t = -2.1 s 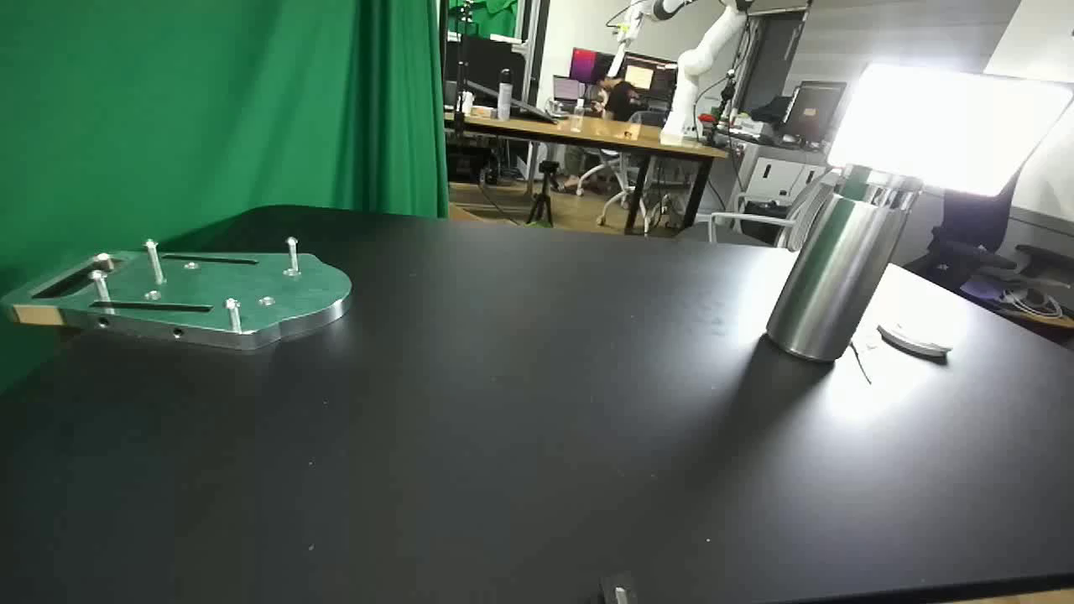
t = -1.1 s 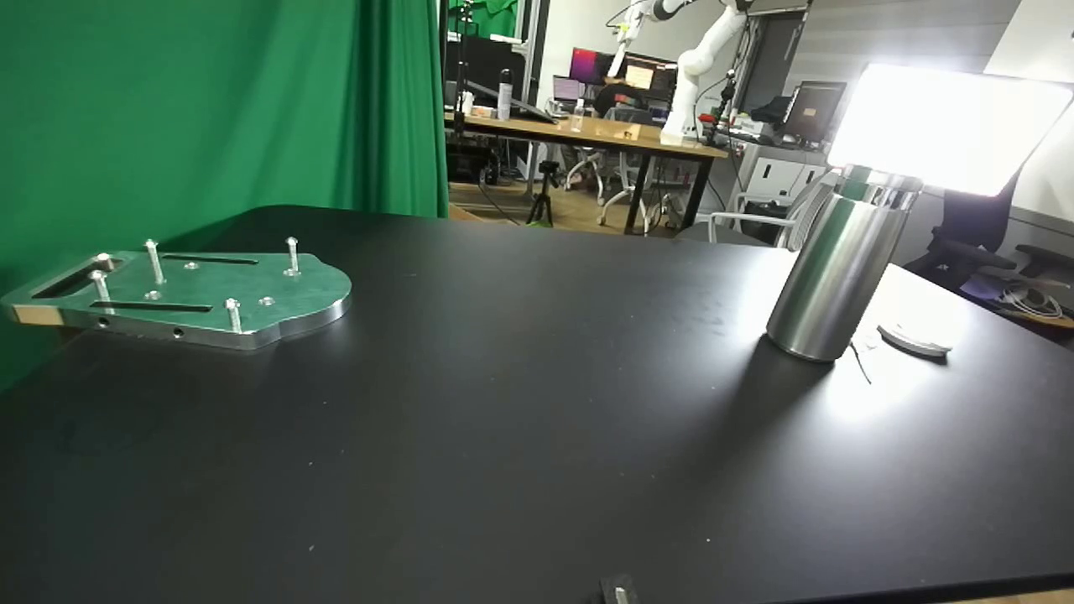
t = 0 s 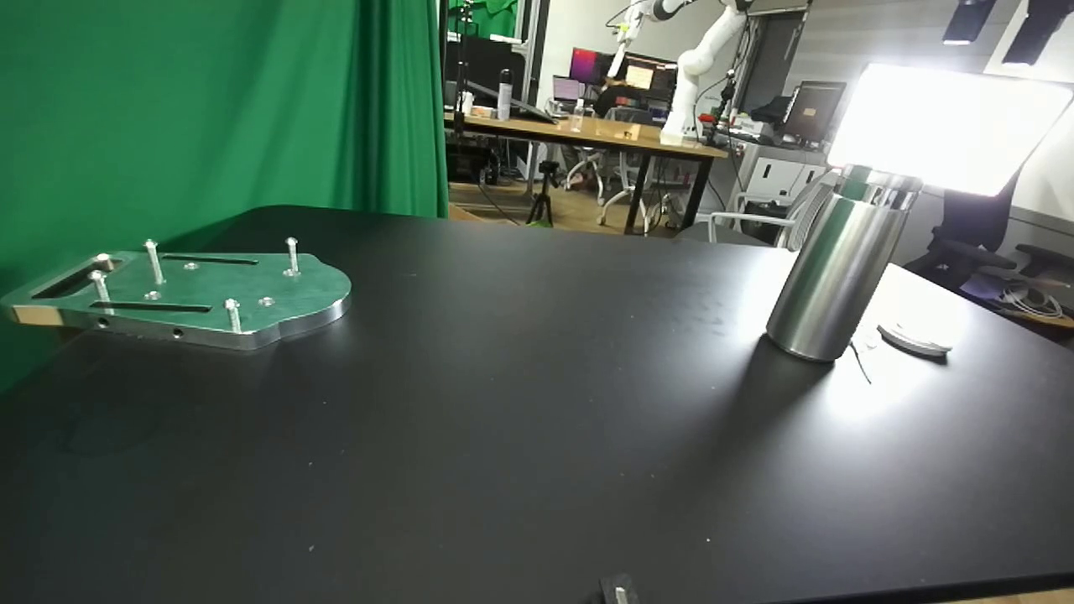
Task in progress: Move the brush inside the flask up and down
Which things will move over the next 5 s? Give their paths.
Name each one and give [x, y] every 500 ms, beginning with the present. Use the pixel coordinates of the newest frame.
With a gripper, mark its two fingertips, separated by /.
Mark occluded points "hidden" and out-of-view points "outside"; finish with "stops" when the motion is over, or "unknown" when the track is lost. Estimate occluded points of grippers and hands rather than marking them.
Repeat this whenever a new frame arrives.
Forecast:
white-handled bottle brush: [863, 186] [863, 186] [863, 186] [863, 186] [862, 186] [861, 186] [863, 180] [880, 135] [901, 89] [915, 64] [926, 64]
gripper: [1014, 63]/[961, 43] [940, 96]/[900, 84] [905, 112]/[866, 102] [906, 117]/[867, 105] [900, 128]/[868, 120] [875, 133]/[863, 132] [871, 132]/[864, 131] [897, 85]/[889, 84] [941, 11]/[932, 9] outside outside

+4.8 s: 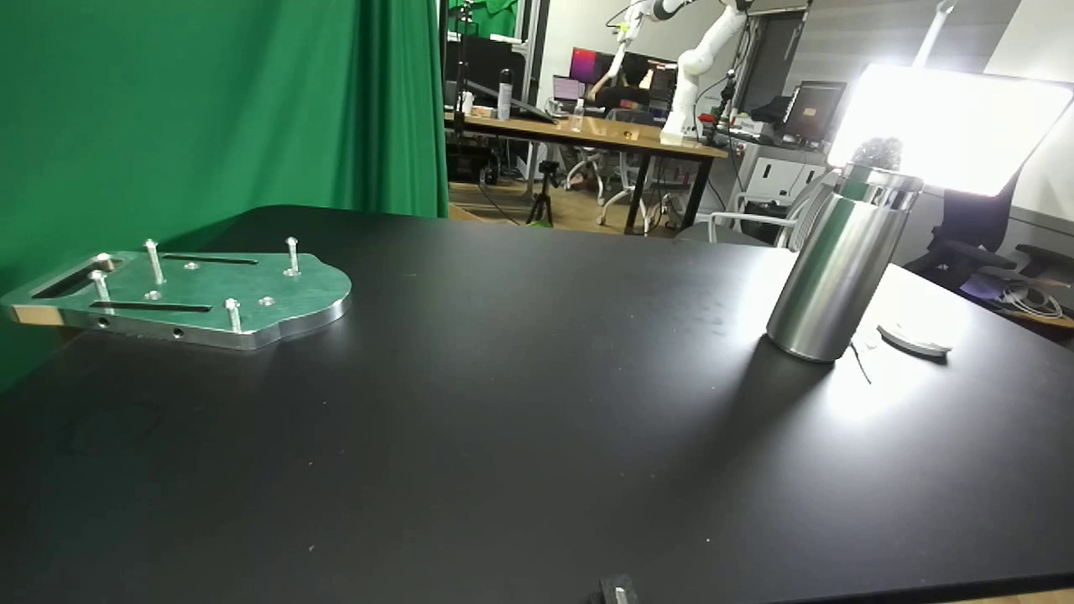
stainless steel flask: [847, 255] [851, 257] [851, 258] [856, 260] [857, 262] [857, 262] [857, 262] [857, 262] [860, 263] [868, 267] [871, 268]
white-handled bottle brush: [923, 52] [931, 82] [943, 116] [928, 154] [935, 143] [944, 112] [953, 81] [950, 96] [932, 150] [919, 183] [943, 134]
gripper: outside outside [980, 55]/[970, 51] [966, 107]/[956, 104] [972, 86]/[962, 83] [1007, 3]/outside outside [1005, 11]/[995, 6] [967, 96]/[957, 93] [953, 142]/[943, 139] [974, 86]/[964, 82]

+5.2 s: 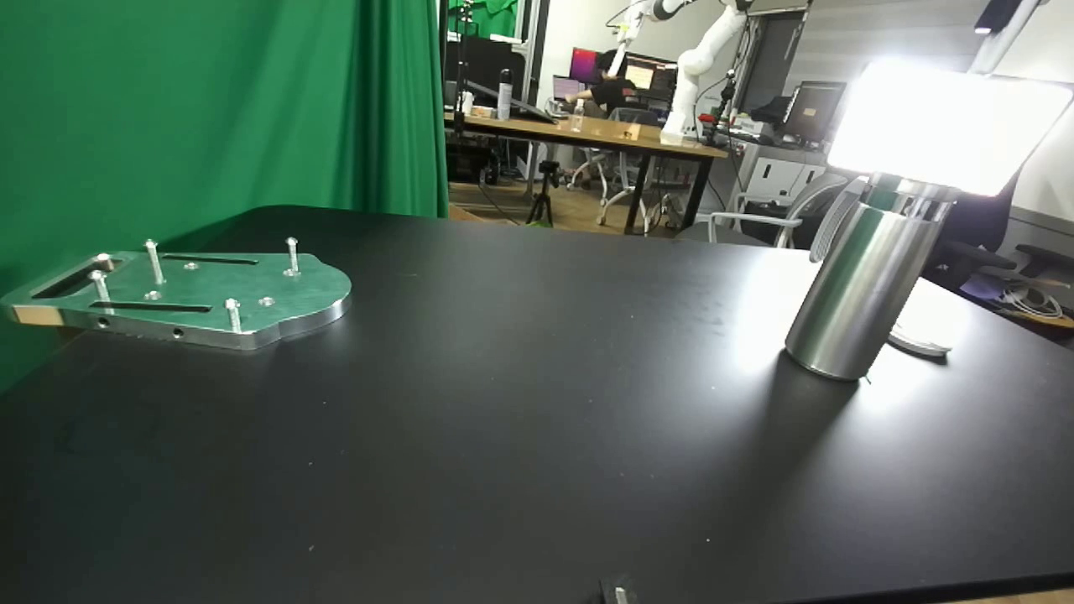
white-handled bottle brush: [958, 102] [959, 101] [955, 111] [922, 175] [924, 168] [953, 109] [950, 115] [938, 142] [920, 180] [933, 144] [954, 94]
gripper: [999, 37]/[988, 33] outside [993, 49]/[983, 44] [953, 129]/[943, 125] [953, 122]/[943, 119] [1004, 19]/[994, 15] outside [977, 88]/[967, 85] [951, 144]/[940, 141] [962, 86]/[952, 83] outside

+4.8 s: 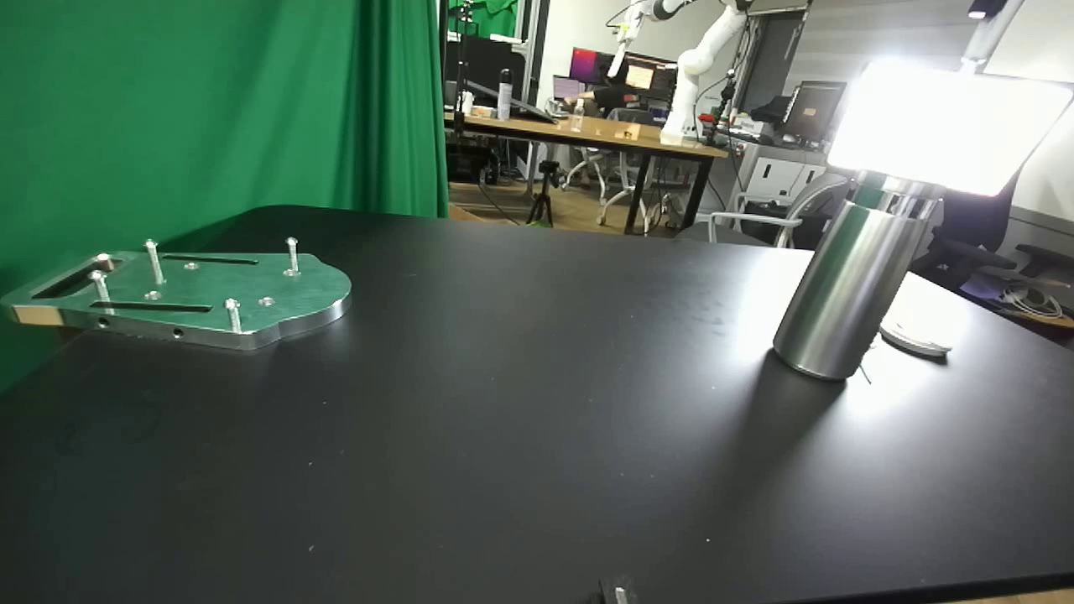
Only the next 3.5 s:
white-handled bottle brush: [955, 91] [952, 98] [945, 112] [939, 127] [936, 133] [956, 89] [935, 141] [918, 180]
gripper: [995, 17]/[984, 13] [1001, 18]/[990, 14] [945, 138]/[935, 136] [935, 144]/[925, 142] [973, 60]/[962, 57] outside [978, 85]/[967, 82] [970, 123]/[943, 116]

